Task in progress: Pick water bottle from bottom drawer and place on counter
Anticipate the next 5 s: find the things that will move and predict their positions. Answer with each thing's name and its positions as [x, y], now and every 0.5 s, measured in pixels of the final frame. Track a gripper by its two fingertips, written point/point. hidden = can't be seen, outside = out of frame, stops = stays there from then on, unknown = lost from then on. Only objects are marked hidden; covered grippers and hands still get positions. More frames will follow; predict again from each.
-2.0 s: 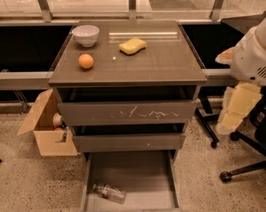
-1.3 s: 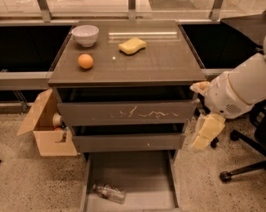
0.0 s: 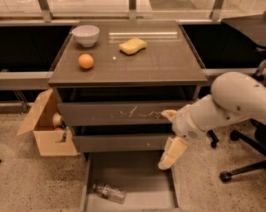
robot gripper with yellow fingers: [162, 167]/[162, 113] [152, 174]/[152, 124] [142, 181]/[142, 135] [138, 182]/[139, 137] [131, 185]/[131, 141] [125, 189]/[127, 147] [122, 191]/[124, 150] [120, 193]/[121, 153] [116, 197]/[118, 159] [112, 199]/[115, 163] [110, 200]/[113, 165]

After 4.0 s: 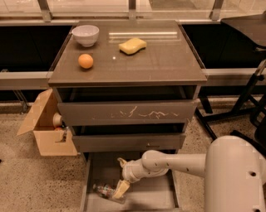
clear plastic water bottle: [110, 193] [110, 193] [110, 193] [110, 193] [110, 193] [110, 193] [111, 189] [113, 184] [115, 181] [115, 180] [113, 176]
robot gripper with yellow fingers: [116, 197]/[118, 159] [112, 199]/[115, 163] [110, 200]/[113, 165] [109, 200]/[112, 167] [109, 200]/[112, 168] [108, 200]/[111, 173] [107, 195]/[111, 176] [108, 190]/[111, 176] [111, 187]/[113, 173] [111, 187]/[112, 172] [110, 183]/[111, 168]

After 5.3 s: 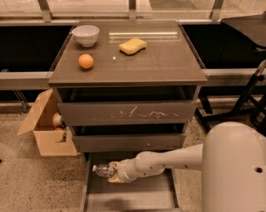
clear plastic water bottle: [112, 172] [112, 171] [112, 167] [111, 160] [110, 152] [110, 143] [110, 132] [112, 123] [115, 113] [124, 97] [136, 74]
robot gripper with yellow fingers: [109, 181]/[110, 164] [110, 179]/[110, 163] [110, 176]/[109, 159] [109, 170]/[107, 152] [109, 161]/[106, 143] [109, 153]/[105, 134] [110, 144]/[106, 123] [113, 135]/[108, 112] [116, 126]/[110, 101] [122, 110]/[116, 85] [132, 86]/[128, 60]

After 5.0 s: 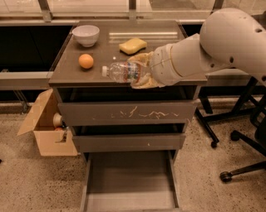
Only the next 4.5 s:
clear plastic water bottle: [136, 74] [141, 67] [146, 60] [151, 53] [157, 51] [162, 52] [168, 53] [170, 53] [171, 55] [171, 57]
robot gripper with yellow fingers: [132, 86]/[128, 60] [137, 78]/[135, 53] [143, 71]/[142, 46] [146, 63]/[147, 40] [150, 58]/[154, 38] [153, 58]/[160, 40] [158, 57]/[164, 41] [161, 57]/[167, 42] [162, 60]/[168, 44] [161, 66]/[174, 40]

